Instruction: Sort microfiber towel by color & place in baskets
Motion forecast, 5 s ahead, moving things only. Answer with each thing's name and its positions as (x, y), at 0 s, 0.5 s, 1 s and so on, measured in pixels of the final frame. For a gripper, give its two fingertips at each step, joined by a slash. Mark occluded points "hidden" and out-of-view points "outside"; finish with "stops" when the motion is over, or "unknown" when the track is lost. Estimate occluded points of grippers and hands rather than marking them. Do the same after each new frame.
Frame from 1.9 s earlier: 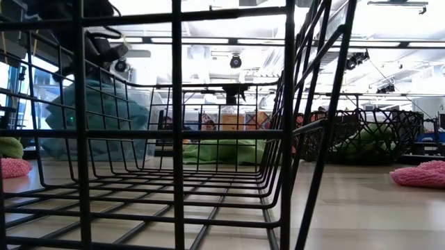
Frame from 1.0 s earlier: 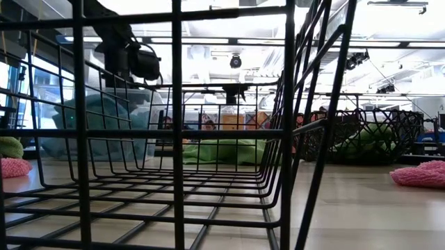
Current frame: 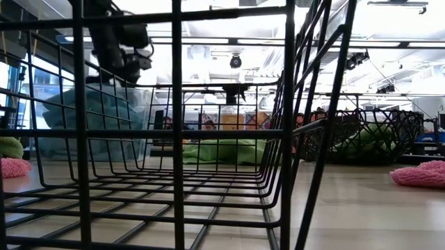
green microfiber towel: (227, 152) (227, 152) (227, 152) (227, 152) (227, 152) (227, 152) (227, 152) (227, 152) (228, 152) (230, 133) (233, 97)
robot's left gripper: (118, 109)/(131, 106) (131, 82)/(142, 77) (142, 39)/(150, 28) outside outside outside outside outside outside outside outside
robot's right gripper: outside outside outside outside outside outside (226, 82)/(242, 90) (230, 142)/(247, 140) (237, 166)/(249, 162) (234, 117)/(234, 117) (235, 23)/(235, 23)

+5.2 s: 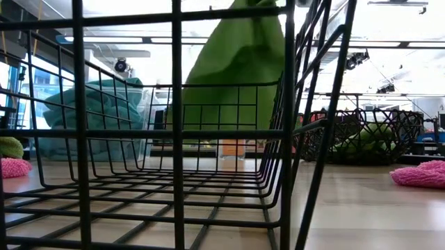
green microfiber towel: (235, 82) (245, 46) (262, 22) (309, 47) (355, 73) (352, 107) (353, 123) (356, 132) (358, 138) stops
robot's right gripper: (254, 5)/(254, 5) outside outside outside (340, 12)/(340, 12) (342, 70)/(342, 70) (344, 106)/(345, 106) (358, 145)/(359, 145) (346, 137)/(353, 138) (338, 132)/(356, 136) (321, 89)/(336, 101)

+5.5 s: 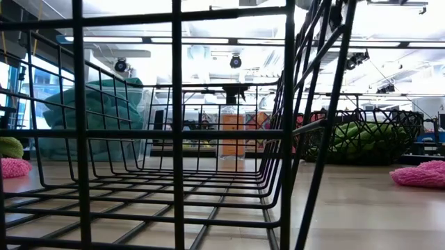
green microfiber towel: hidden hidden hidden hidden hidden hidden hidden hidden hidden (424, 29) (289, 14)
robot's right gripper: outside/(299, 8) outside outside outside outside outside outside outside outside outside outside

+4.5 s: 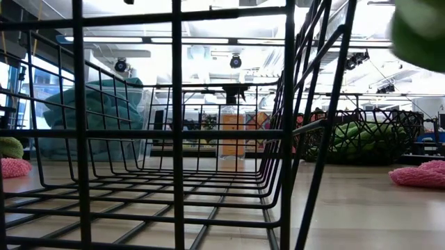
green microfiber towel: (424, 29) (289, 14) (266, 2) (256, 2) (268, 7) (305, 33) (331, 78) (358, 124) (363, 132) (363, 127) (363, 127)
robot's right gripper: outside outside outside outside outside (298, 8)/(298, 8) (335, 70)/(335, 70) (342, 122)/(343, 122) (346, 140)/(355, 141) (327, 106)/(340, 109) (297, 36)/(307, 47)

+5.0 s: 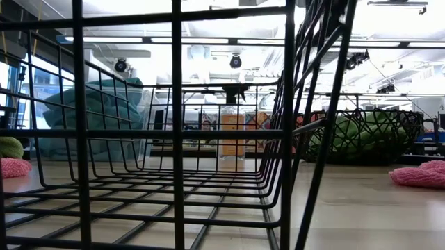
green microfiber towel: (9, 147) (9, 147) (9, 147) (9, 147) (9, 147) (9, 147) (9, 147) (8, 146) (7, 144) (12, 43) (128, 7)
robot's right gripper: (297, 36)/(307, 47) outside outside outside outside outside outside outside outside outside outside

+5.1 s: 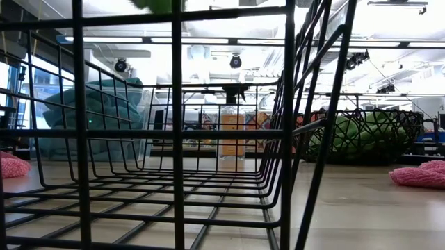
green microfiber towel: (157, 4) (214, 3) (223, 13) (231, 22) (226, 22) (211, 15) (216, 15) (241, 15) (284, 15) (317, 13) (302, 8)

